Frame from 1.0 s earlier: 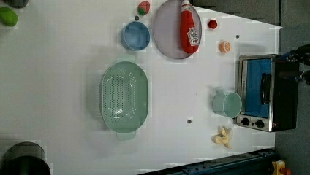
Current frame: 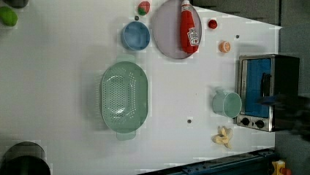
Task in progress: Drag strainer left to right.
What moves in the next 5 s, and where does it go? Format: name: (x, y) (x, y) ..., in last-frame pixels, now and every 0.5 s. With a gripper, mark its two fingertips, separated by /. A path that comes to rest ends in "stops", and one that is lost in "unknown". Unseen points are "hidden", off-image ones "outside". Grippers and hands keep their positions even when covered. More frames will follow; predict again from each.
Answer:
green oval strainer: (124, 97) (124, 97) (124, 97) (124, 97) (123, 102) (128, 101) (145, 100) (165, 95) (183, 91) (195, 92) (205, 92)
black two-finger gripper: (258, 101)/(275, 129) (151, 115)/(170, 136) (133, 104)/(144, 131) (124, 102)/(131, 127) (127, 99)/(131, 122) (133, 93)/(136, 116) (149, 92)/(151, 115) (167, 87)/(169, 108) (184, 83)/(186, 103) (196, 84)/(198, 104) (204, 84)/(206, 103)

